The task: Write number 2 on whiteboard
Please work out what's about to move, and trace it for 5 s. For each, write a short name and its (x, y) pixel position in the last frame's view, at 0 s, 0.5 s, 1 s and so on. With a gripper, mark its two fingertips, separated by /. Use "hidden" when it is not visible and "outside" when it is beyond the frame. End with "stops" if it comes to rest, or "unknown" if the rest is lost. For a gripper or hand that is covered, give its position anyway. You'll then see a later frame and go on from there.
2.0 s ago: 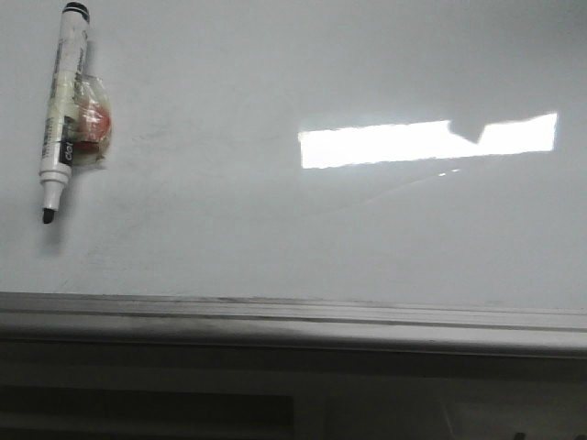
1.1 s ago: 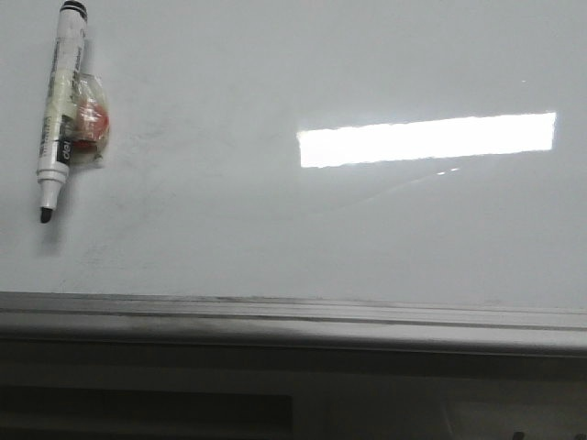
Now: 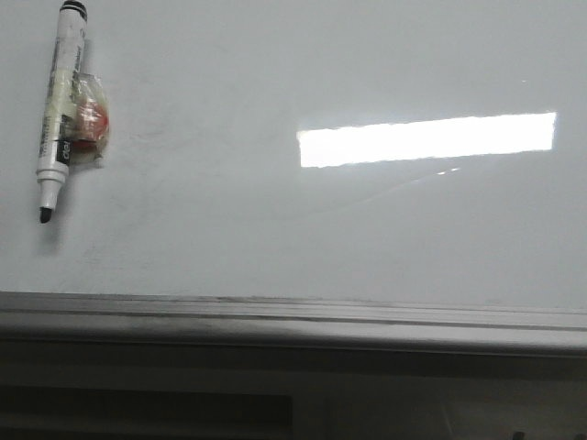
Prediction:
white marker with taped red magnet: (66, 114) (66, 114) (66, 114) (66, 114) (66, 114) (66, 114) (90, 112) (86, 117) (121, 87) (137, 81) (146, 88)
left gripper: outside outside outside outside outside (80, 127)/(39, 108) (100, 145)/(65, 129) (90, 159)/(59, 139) (110, 146)/(79, 101) (120, 145)/(93, 92) (114, 154)/(91, 96)
right gripper: outside outside outside outside outside outside outside outside (389, 62)/(408, 0) (208, 26)/(228, 0) (175, 35)/(184, 14)

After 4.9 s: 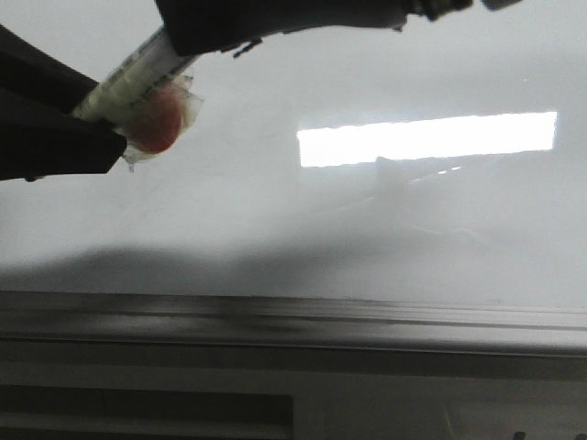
white marker with taped red magnet: (139, 84) (173, 103) (247, 3) (295, 4) (355, 17) (412, 99) (467, 180) (327, 129) (237, 74) (226, 60) (160, 14)
left gripper: (119, 154)/(93, 99) (95, 152)/(85, 84) (0, 96)/(2, 14) outside outside outside outside outside (215, 148)/(186, 79) (215, 140)/(182, 82) (175, 64)/(130, 30)
right gripper: (171, 31)/(182, 11) (191, 49)/(195, 26) (280, 0)/(280, 0) (333, 0)/(333, 0) (403, 13)/(403, 11) (468, 78)/(466, 65) (531, 142)/(528, 119) (385, 77)/(384, 55) (288, 22)/(287, 6) (266, 4)/(267, 0) outside

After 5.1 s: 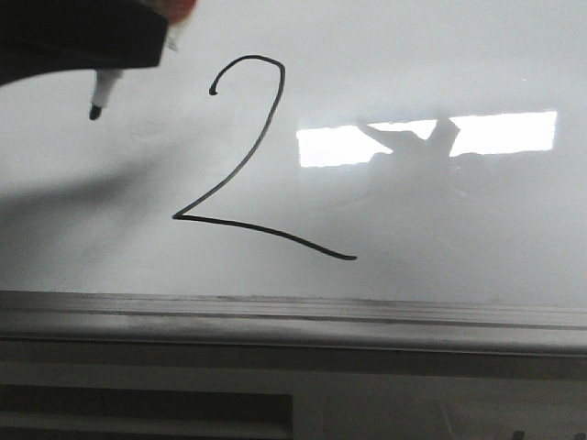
white marker with taped red magnet: (140, 0) (81, 59) (92, 109) (94, 123) (94, 128) stops
left gripper: (163, 42)/(115, 14) (105, 112)/(57, 69) (116, 149)/(55, 32) (121, 154)/(56, 34) (110, 106)/(54, 76) outside outside outside outside outside outside

